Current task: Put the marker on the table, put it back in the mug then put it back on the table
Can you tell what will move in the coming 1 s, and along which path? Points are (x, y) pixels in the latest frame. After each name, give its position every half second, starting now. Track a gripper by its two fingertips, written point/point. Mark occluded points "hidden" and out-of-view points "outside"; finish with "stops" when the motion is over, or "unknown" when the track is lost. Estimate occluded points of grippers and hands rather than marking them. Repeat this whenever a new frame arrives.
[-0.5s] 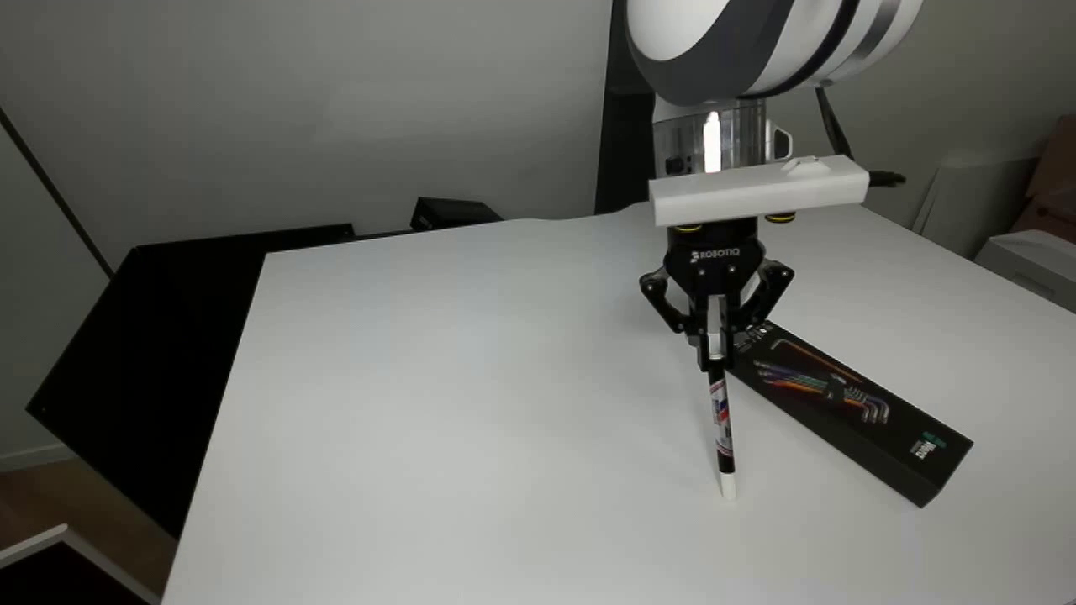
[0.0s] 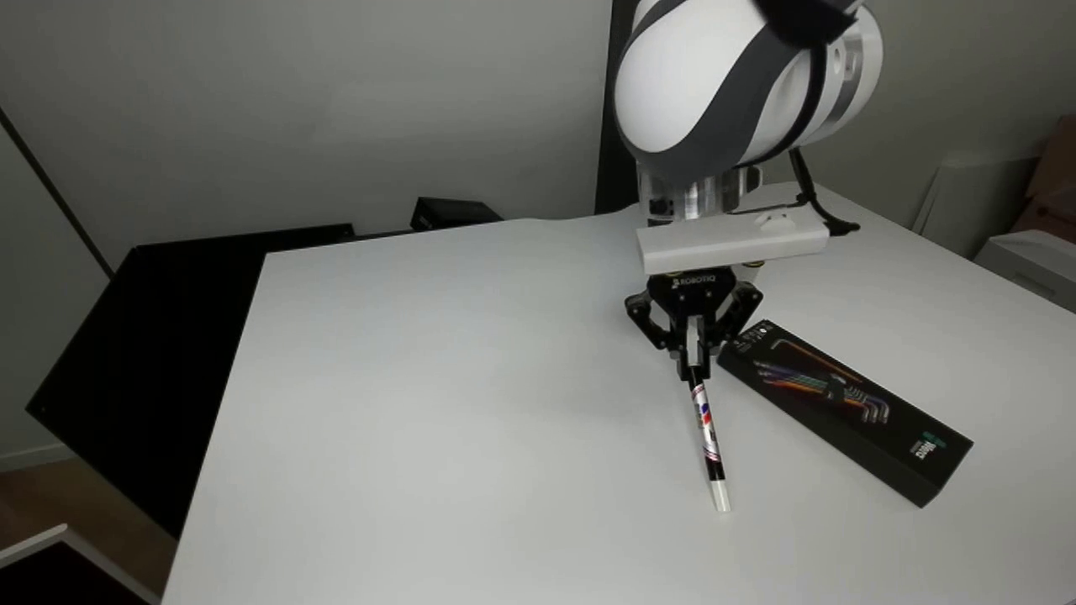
gripper: (705, 372)/(681, 375) (683, 375)/(661, 377) (694, 365)/(647, 369)

